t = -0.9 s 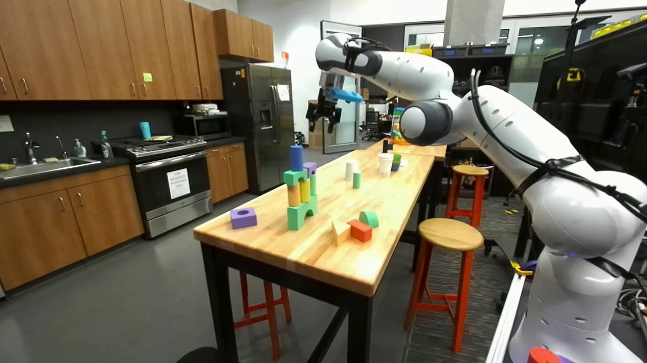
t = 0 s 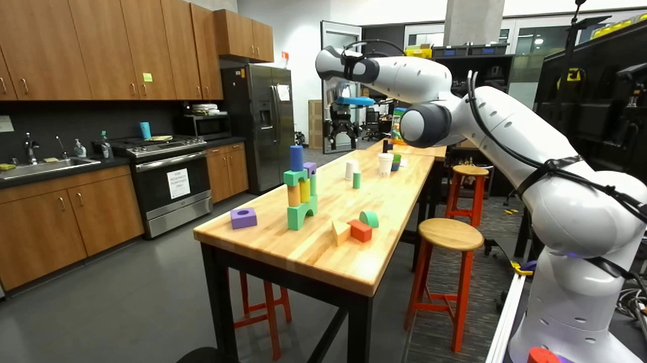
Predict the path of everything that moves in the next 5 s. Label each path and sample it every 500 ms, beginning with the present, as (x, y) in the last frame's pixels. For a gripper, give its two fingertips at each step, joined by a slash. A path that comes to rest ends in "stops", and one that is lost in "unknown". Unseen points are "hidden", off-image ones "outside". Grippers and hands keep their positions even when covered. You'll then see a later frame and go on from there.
gripper: (354, 149)/(336, 150) (377, 131)/(360, 129) (381, 126)/(365, 123) (378, 122)/(363, 119) (377, 106)/(362, 100) (381, 115)/(365, 110) (381, 115)/(365, 110) (375, 115)/(359, 110) (353, 112)/(337, 108) (347, 107)/(329, 103) (347, 109)/(330, 105)

